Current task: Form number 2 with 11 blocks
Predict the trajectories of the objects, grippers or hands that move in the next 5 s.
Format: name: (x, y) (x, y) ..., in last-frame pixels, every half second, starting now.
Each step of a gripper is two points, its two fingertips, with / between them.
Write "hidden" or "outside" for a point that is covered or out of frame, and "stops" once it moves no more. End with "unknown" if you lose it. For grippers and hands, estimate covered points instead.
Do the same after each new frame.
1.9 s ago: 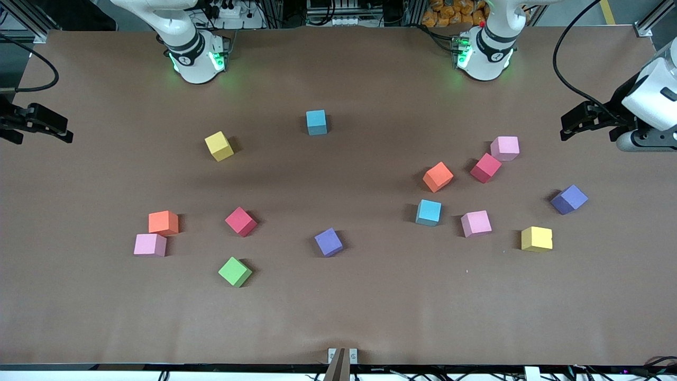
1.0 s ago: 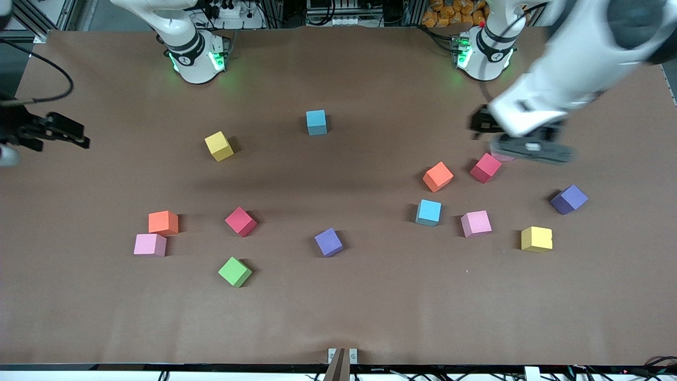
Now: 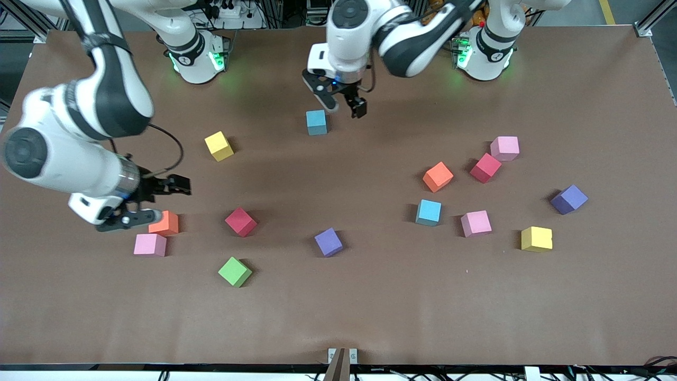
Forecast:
light blue block: (316, 122) (316, 122) (316, 122) (316, 122) (316, 122) (321, 119) (323, 114) (323, 110) stops
robot's left gripper: (336, 93)/(354, 115) (321, 92)/(329, 115) (316, 99)/(322, 121) (313, 105)/(317, 126) (312, 111)/(315, 131) (315, 115)/(317, 127) (321, 108)/(321, 119) (320, 103)/(319, 114) (319, 100)/(318, 112) (319, 96)/(318, 116) (319, 88)/(320, 108)
robot's right gripper: (156, 198)/(189, 191) (196, 204)/(226, 203) (209, 211)/(235, 215) (219, 215)/(246, 205) (222, 233)/(246, 216) (225, 233)/(248, 216) (223, 235)/(247, 218) (226, 233)/(249, 215) (231, 230)/(254, 213) stops

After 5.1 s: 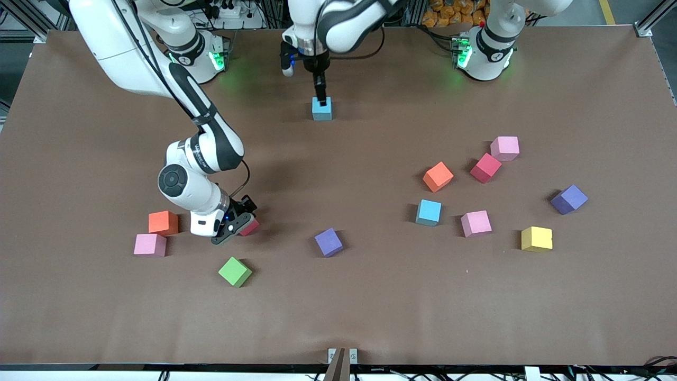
red block: (244, 223) (245, 223) (249, 221) (265, 204) (283, 169) (293, 143) (299, 127) (299, 116) (302, 109) stops
robot's left gripper: (320, 86)/(323, 105) (372, 78)/(393, 95) (442, 137)/(473, 151) (475, 161)/(505, 177) (464, 160)/(490, 177) (435, 160)/(458, 178) (432, 165)/(455, 183) stops
robot's right gripper: (236, 229)/(253, 215) (238, 228)/(252, 218) (240, 227)/(254, 217) (258, 209)/(271, 196) (276, 178)/(285, 161) (291, 147)/(297, 130) (301, 132)/(302, 116) (299, 123)/(298, 108) (302, 114)/(301, 100) stops

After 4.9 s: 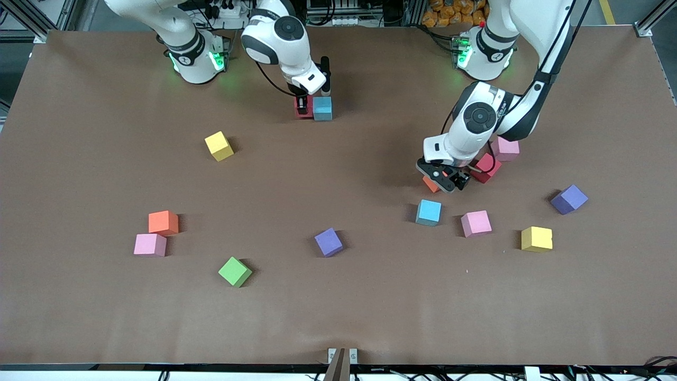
robot's right gripper: (304, 113)/(304, 99) (304, 114)/(304, 100) (304, 117)/(304, 103) (304, 119)/(305, 102) (306, 120)/(306, 101) (306, 120)/(306, 100) (303, 124)/(304, 102) (296, 126)/(298, 103) (294, 125)/(296, 103) (292, 124)/(293, 101) (289, 123)/(290, 100)

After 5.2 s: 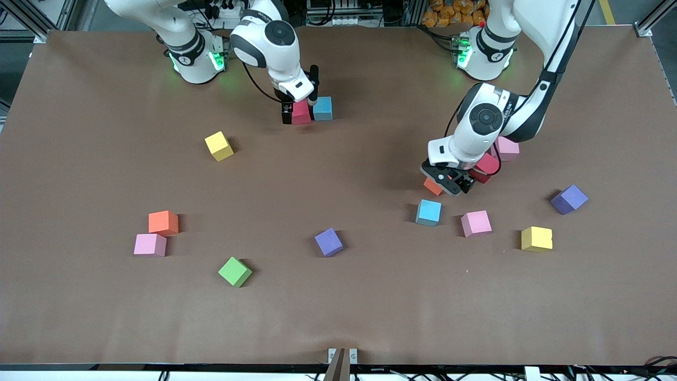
orange block: (438, 180) (438, 180) (437, 180) (426, 173) (400, 154) (373, 126) (366, 113) (361, 108) (356, 107) (349, 104) (345, 100)
robot's left gripper: (433, 172)/(455, 190) (428, 170)/(450, 187) (427, 172)/(446, 186) (422, 170)/(436, 180) (393, 146)/(406, 155) (367, 119)/(379, 128) (359, 105)/(369, 115) (355, 99)/(362, 110) (352, 98)/(359, 109) (343, 95)/(349, 107) (340, 90)/(346, 101)
robot's right gripper: (288, 123)/(290, 100) (287, 123)/(288, 100) (283, 127)/(285, 104) (240, 149)/(249, 125) (203, 153)/(216, 128) (150, 171)/(171, 149) (144, 170)/(171, 158) (158, 165)/(187, 159) (155, 164)/(184, 161) (155, 163)/(184, 162) (150, 165)/(179, 165)

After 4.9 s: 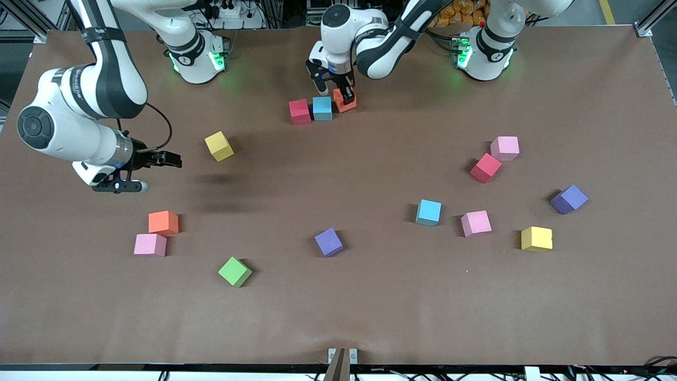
robot's left gripper: (340, 91)/(346, 102) (340, 93)/(344, 104) (342, 98)/(345, 110) (341, 97)/(344, 110) (340, 97)/(342, 110) (337, 97)/(340, 109) (336, 99)/(338, 111) (335, 99)/(337, 112) stops
robot's right gripper: (151, 164)/(180, 164) (150, 165)/(179, 165) (149, 165)/(178, 166) (148, 166)/(177, 166) (146, 167)/(175, 168) (146, 167)/(175, 168) (146, 168)/(175, 169) (153, 172)/(182, 170) (183, 172)/(210, 161) (188, 175)/(212, 159) (192, 168)/(215, 153)

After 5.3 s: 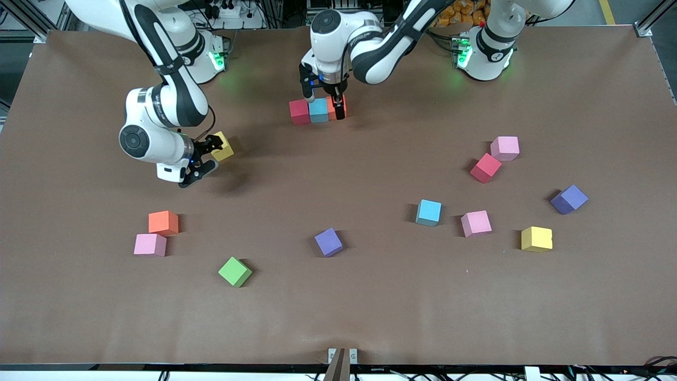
yellow block: (219, 146) (219, 146) (219, 146) (219, 146) (218, 147) (218, 149) (220, 155) (237, 157) (272, 150) (304, 145) (324, 144)
robot's left gripper: (335, 95)/(339, 118) (355, 90)/(365, 113) (409, 125)/(435, 142) (458, 158)/(492, 167) (459, 184)/(494, 191) (436, 202)/(469, 205) (423, 208)/(454, 211) (411, 210)/(440, 214) (413, 210)/(442, 217) (415, 210)/(443, 218) (418, 212)/(447, 220)
robot's right gripper: (199, 162)/(220, 147) (209, 158)/(230, 143) (208, 154)/(229, 139) (208, 154)/(228, 140) (210, 152)/(226, 141) (212, 152)/(224, 143) (212, 159)/(224, 150) (225, 160)/(239, 154) (267, 149)/(281, 145) (302, 141)/(316, 138) (324, 142)/(338, 140)

